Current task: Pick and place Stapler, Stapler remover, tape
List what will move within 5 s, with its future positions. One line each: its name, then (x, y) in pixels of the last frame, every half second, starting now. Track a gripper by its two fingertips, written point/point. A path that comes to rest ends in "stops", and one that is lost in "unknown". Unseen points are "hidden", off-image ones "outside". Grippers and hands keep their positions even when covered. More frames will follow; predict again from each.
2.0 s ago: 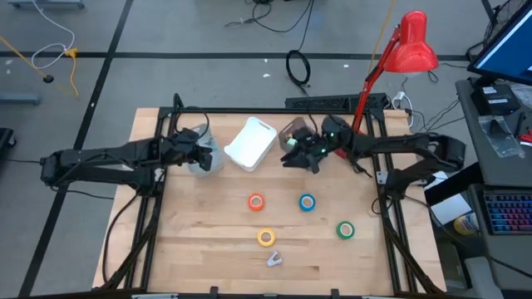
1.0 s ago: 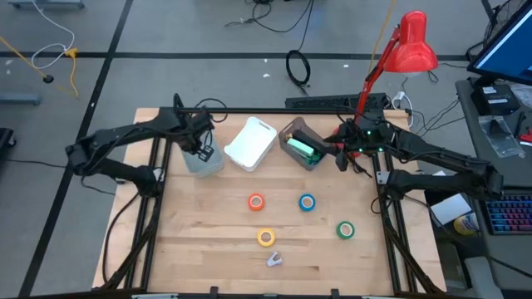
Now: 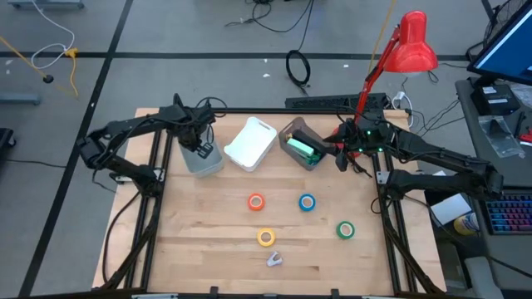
robot's left gripper: (192, 149)/(192, 149) (190, 148)/(194, 150) (199, 136)/(205, 139) (198, 141)/(202, 144) (208, 159)/(210, 164) (207, 173)/(208, 179) (200, 175)/(200, 181) (193, 173)/(193, 179) stops
robot's right gripper: (321, 148)/(324, 141) (321, 148)/(324, 141) (317, 139)/(319, 133) (307, 170)/(304, 162) (295, 207)/(293, 197) (287, 240)/(284, 230) (286, 258)/(283, 249) (284, 268)/(281, 259) (279, 270)/(275, 261) stops

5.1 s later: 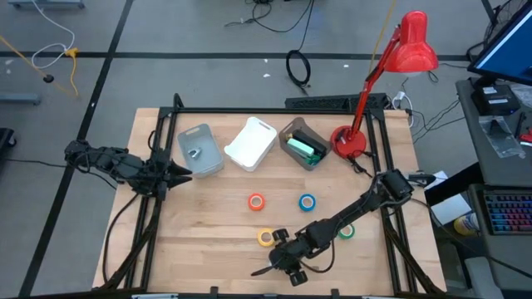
lavender staple remover: (274, 260) (274, 260) hidden hidden hidden (269, 242) (259, 236) (242, 217) (231, 188) (226, 161) (224, 150)
robot's left gripper: (193, 173)/(192, 179) (193, 173)/(192, 179) (192, 173)/(192, 179) (193, 173)/(192, 179) (193, 173)/(192, 179) (194, 170)/(193, 175) (203, 175)/(202, 181) (211, 184)/(212, 189) (213, 178)/(214, 183) (220, 159)/(222, 164) (217, 150)/(220, 154)
robot's right gripper: (279, 269)/(276, 261) (279, 267)/(277, 262) (280, 264)/(279, 262) (278, 257)/(278, 257) (280, 258)/(280, 258) (277, 252)/(277, 252) (261, 237)/(260, 237) (243, 218)/(243, 218) (233, 182)/(233, 182) (229, 156)/(229, 156) (228, 147)/(228, 147)

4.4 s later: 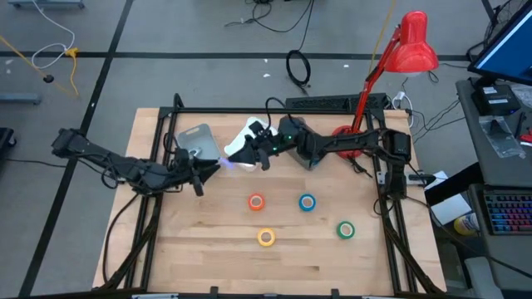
lavender staple remover: (226, 163) (225, 152) (223, 141) (223, 137) (223, 138) (223, 139) (223, 138) (223, 138) (217, 132) (208, 126) (211, 128)
robot's left gripper: (218, 161)/(221, 166) (218, 152)/(221, 156) (214, 145)/(218, 149) (214, 138)/(219, 142) (219, 135)/(224, 140) (219, 134)/(224, 139) (222, 136)/(222, 136) (222, 136)/(222, 136) (218, 132)/(218, 133) (205, 128)/(205, 128) (207, 128)/(207, 128)
robot's right gripper: (230, 159)/(230, 159) (228, 149)/(228, 149) (227, 138)/(227, 138) (227, 135)/(227, 135) (227, 135)/(227, 135) (227, 136)/(227, 136) (227, 136)/(227, 136) (227, 137)/(227, 137) (231, 136)/(230, 130) (258, 127)/(257, 122) (306, 138)/(304, 132)

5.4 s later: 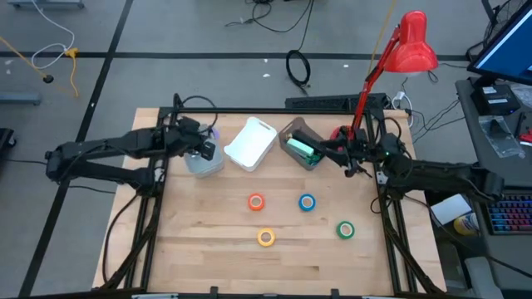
lavender staple remover: (213, 133) (209, 141) hidden hidden hidden hidden hidden hidden hidden (210, 159) (210, 159)
robot's left gripper: (207, 136)/(207, 136) (206, 150)/(206, 150) (201, 154)/(201, 154) (201, 157)/(201, 157) (199, 158)/(199, 158) (199, 158)/(199, 158) (200, 162)/(200, 162) (202, 159)/(202, 159) (200, 159)/(203, 159) (198, 143)/(204, 144) (230, 152)/(234, 156)
robot's right gripper: (321, 149)/(320, 142) (324, 152)/(324, 146) (334, 150)/(332, 143) (338, 150)/(337, 144) (335, 148)/(335, 143) (331, 153)/(333, 148) stops

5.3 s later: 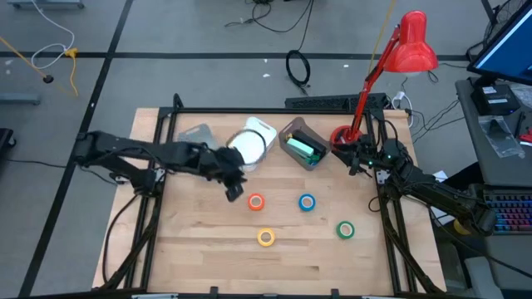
orange tape roll: (256, 202) (256, 202) (256, 202) (256, 202) (256, 202) (257, 201) (258, 201) (259, 200) (264, 148) (264, 135) (264, 133)
robot's left gripper: (244, 173)/(247, 179) (262, 193)/(264, 199) (254, 192)/(259, 196) (245, 193)/(250, 195) (249, 195)/(254, 196) (248, 198)/(253, 199) (249, 198)/(251, 198) (254, 198)/(255, 198) (258, 142)/(260, 142) (252, 118)/(253, 119) (253, 127)/(255, 128)

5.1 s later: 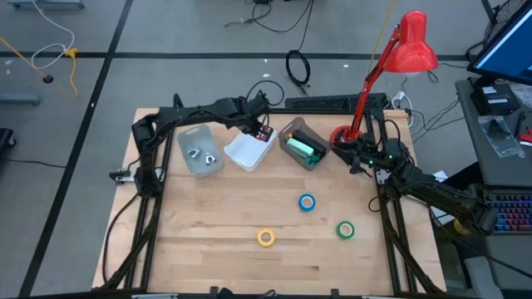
robot's left gripper: (254, 128)/(256, 129) (257, 134)/(258, 135) (259, 136)/(261, 137) (258, 136)/(262, 138) (256, 124)/(262, 128) (258, 137)/(264, 142) (260, 192)/(264, 201) (256, 228)/(258, 238) (259, 228)/(262, 237) (262, 222)/(265, 231) (262, 229)/(264, 237)

